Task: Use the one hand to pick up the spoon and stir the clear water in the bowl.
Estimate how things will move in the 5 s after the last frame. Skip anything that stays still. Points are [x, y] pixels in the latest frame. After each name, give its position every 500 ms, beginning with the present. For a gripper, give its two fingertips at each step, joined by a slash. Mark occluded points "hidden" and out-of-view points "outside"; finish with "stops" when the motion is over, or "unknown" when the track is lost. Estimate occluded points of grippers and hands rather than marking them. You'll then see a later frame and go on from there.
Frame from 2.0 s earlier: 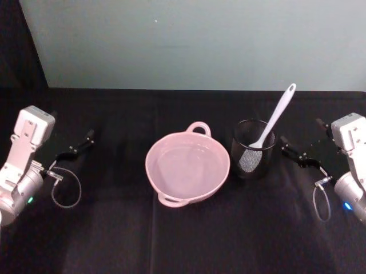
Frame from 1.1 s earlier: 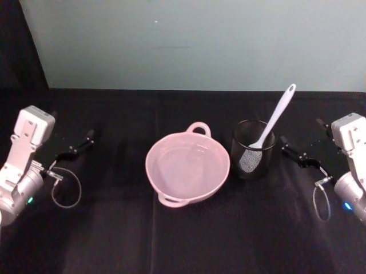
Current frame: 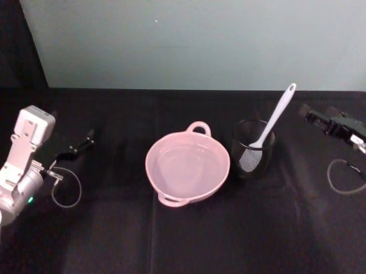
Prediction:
white silicone spatula: [267, 130] [267, 130] [267, 130] [267, 130] [267, 131] [277, 112] [266, 88] [238, 59] [202, 111] [196, 138] [174, 142]
robot's right gripper: [301, 110]/[327, 111] [284, 102]/[303, 109] [275, 95]/[295, 101] [277, 95]/[293, 100] [283, 97]/[289, 99] [292, 84]/[295, 84] [304, 33]/[309, 31] [249, 20]/[253, 18] [204, 81]/[207, 77] [196, 110]/[199, 106] [174, 116]/[177, 113]

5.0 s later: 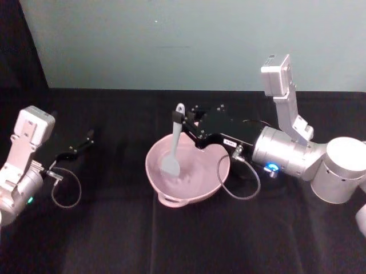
white silicone spatula: [174, 142] [193, 128] [204, 133] [183, 138] [192, 125] [202, 130] [186, 141] [186, 124] [203, 122] [197, 137] [189, 126]
robot's right gripper: [174, 116]/[177, 113] [188, 96]/[192, 93] [203, 108]/[206, 104] [178, 118]/[181, 115] [188, 96]/[192, 93] [203, 101]/[207, 98] [181, 117]/[185, 113] [183, 95]/[186, 92] [205, 93]/[209, 89] [191, 115]/[194, 111] [181, 102]/[185, 99]

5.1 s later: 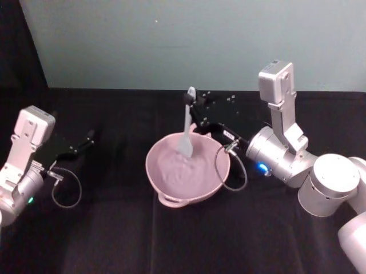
white silicone spatula: [188, 124] [205, 124] [188, 149] [182, 127] [203, 131] [190, 148] [186, 142] [198, 121] [203, 135] [203, 129] [204, 123]
robot's right gripper: [186, 97]/[190, 94] [204, 97]/[208, 94] [186, 121]/[190, 118] [180, 101]/[184, 98] [208, 98]/[212, 95] [190, 126]/[193, 122] [173, 114]/[177, 111] [195, 94]/[199, 91] [202, 107]/[206, 104] [181, 110]/[185, 108] [194, 92]/[198, 90]

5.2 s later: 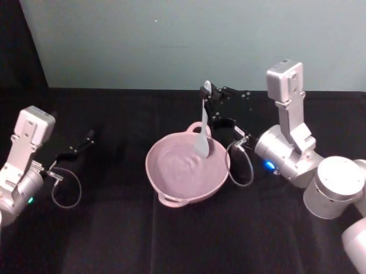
white silicone spatula: [204, 121] [190, 130] [181, 136] [195, 126] [210, 110] [239, 84] [269, 77] [273, 100] [266, 117] [265, 124] [265, 127]
robot's right gripper: [202, 91]/[206, 89] [191, 109]/[194, 106] [177, 103]/[181, 100] [196, 90]/[200, 87] [209, 82]/[213, 79] [254, 37]/[258, 36] [301, 32]/[305, 32] [289, 62]/[293, 62] [281, 80]/[285, 80] [279, 88]/[282, 88] [279, 90]/[282, 90]

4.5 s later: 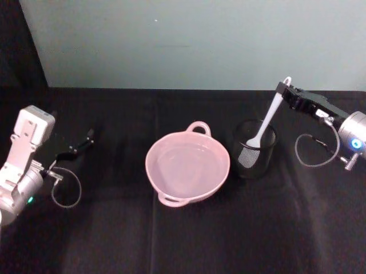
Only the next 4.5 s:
white silicone spatula: [265, 124] [265, 127] [264, 129] [265, 128] [267, 126] [267, 126] [265, 129] [264, 131] stops
robot's right gripper: [279, 88]/[282, 88] [279, 90]/[282, 90] [278, 94]/[280, 94] [279, 94]/[283, 94] [284, 91]/[287, 91] [281, 90]/[284, 90] [277, 95]/[279, 95] [272, 94]/[282, 94] [266, 94]/[287, 94] [269, 108]/[297, 96]

